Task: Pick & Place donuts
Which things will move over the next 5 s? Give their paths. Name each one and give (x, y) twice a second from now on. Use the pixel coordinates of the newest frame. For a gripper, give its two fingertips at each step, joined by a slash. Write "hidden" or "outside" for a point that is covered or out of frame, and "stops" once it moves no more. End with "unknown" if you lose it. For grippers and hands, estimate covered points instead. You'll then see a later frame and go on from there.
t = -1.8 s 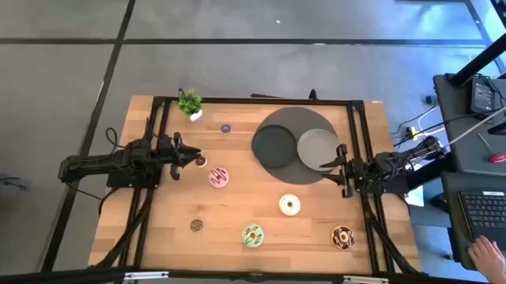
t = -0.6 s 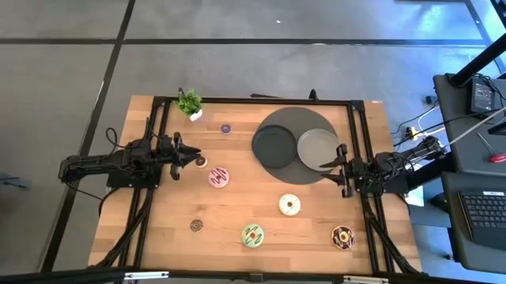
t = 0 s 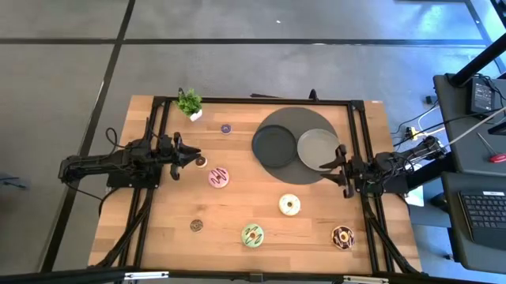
large chocolate drizzled donut: (342, 237) (342, 237) (342, 237) (342, 237) (342, 237) (342, 237) (342, 237) (342, 237) (340, 238) (334, 218) (325, 183)
robot's right gripper: (321, 175)/(320, 168) (315, 173)/(315, 166) (305, 170)/(308, 166) (322, 211)/(326, 207) (332, 228)/(337, 222) (333, 231)/(338, 223) (341, 234)/(344, 224) (341, 233)/(344, 224) (341, 233)/(342, 231) (313, 214)/(314, 213) (308, 157)/(309, 156)

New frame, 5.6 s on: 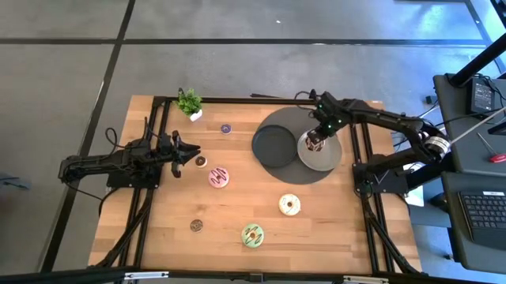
large white donut: (289, 204) (289, 204) (289, 204) (289, 204) (289, 204) (289, 204) (289, 204) (290, 204) (290, 204) (313, 159) (323, 146)
robot's right gripper: (316, 137)/(316, 137) (312, 142)/(312, 142) (308, 142)/(309, 141) (309, 143)/(310, 142) (310, 135)/(315, 132) (298, 173)/(298, 167) (291, 195)/(291, 188) (288, 205)/(288, 199) (289, 199)/(289, 199) (320, 154)/(320, 154) (331, 146)/(331, 146)

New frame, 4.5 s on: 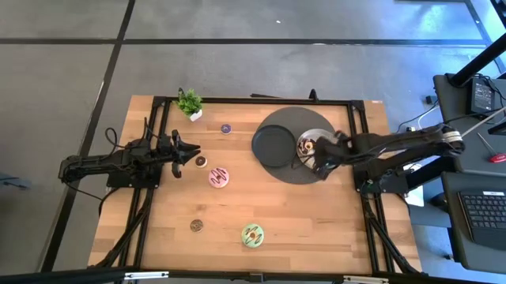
large white donut: (313, 159) (323, 146) (324, 144) (325, 143) (326, 143) (326, 143) (326, 143) (326, 143) (326, 143) (326, 143) hidden
robot's left gripper: (200, 147)/(201, 151) (200, 147)/(201, 150) (200, 145)/(200, 149) (200, 145)/(200, 149) (200, 145)/(200, 149) (199, 143)/(199, 146) (202, 152)/(201, 156) (217, 137)/(219, 140) (226, 119)/(229, 120) stops
robot's right gripper: (320, 154)/(320, 154) (331, 146)/(331, 146) (329, 139)/(329, 139) (328, 140)/(328, 139) (328, 141)/(331, 139) (320, 132)/(325, 128) (299, 138)/(303, 133) (294, 145)/(298, 140) (296, 148)/(300, 142) stops

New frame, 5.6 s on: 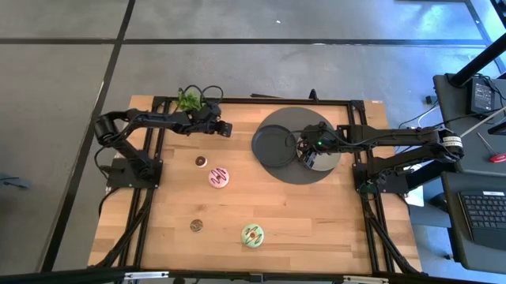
small purple donut: hidden hidden hidden (241, 123) (265, 129) (271, 141) stops
robot's left gripper: (222, 126)/(226, 127) (221, 127)/(225, 128) (222, 129)/(224, 129) (241, 123)/(241, 123) (265, 127)/(265, 127) (268, 140)/(268, 140) (267, 140)/(267, 140) (266, 138)/(267, 140) (254, 130)/(257, 133) (213, 148)/(217, 151) (196, 159)/(200, 161)

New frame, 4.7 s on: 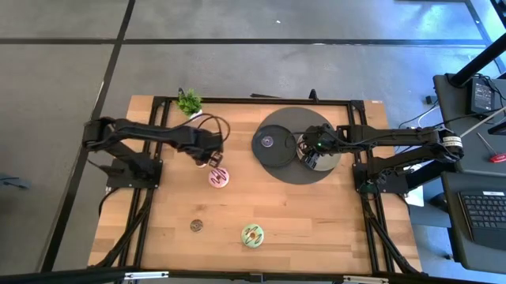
small dark chocolate donut: (201, 162) hidden hidden hidden (243, 150) (275, 148) stops
robot's left gripper: (202, 155)/(206, 157) (198, 159)/(202, 160) (197, 161)/(201, 162) (198, 161)/(200, 162) (245, 143)/(245, 143) (274, 148)/(274, 149) (270, 148)/(270, 148) (272, 148)/(272, 149) (271, 146)/(273, 149) (271, 145)/(275, 148) (258, 145)/(262, 149)

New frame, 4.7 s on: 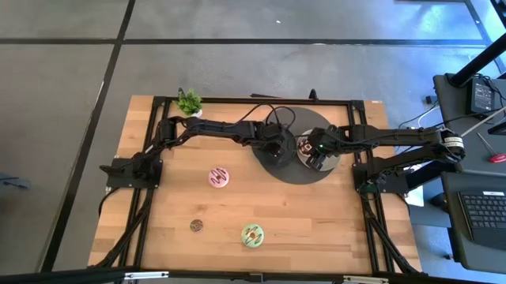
large pink drizzled donut: (219, 177) (219, 177) (219, 177) (219, 177) (219, 177) (227, 174) (245, 166) (273, 176) (297, 195) (298, 198) (298, 202)
robot's left gripper: (271, 144)/(275, 148) (242, 142)/(246, 147) (216, 159)/(221, 163) (215, 168)/(221, 171) (213, 173)/(219, 176) (213, 175)/(216, 177) (236, 164)/(236, 164) (273, 173)/(273, 173) (297, 191)/(297, 191) (296, 193)/(296, 194) (296, 197)/(297, 200)
robot's right gripper: (310, 153)/(314, 147) (313, 154)/(317, 149) (311, 157)/(314, 151) (301, 154)/(304, 148) (300, 154)/(303, 148) (300, 154)/(303, 148) (301, 151)/(304, 145) (303, 153)/(306, 147) (326, 156)/(327, 149) stops

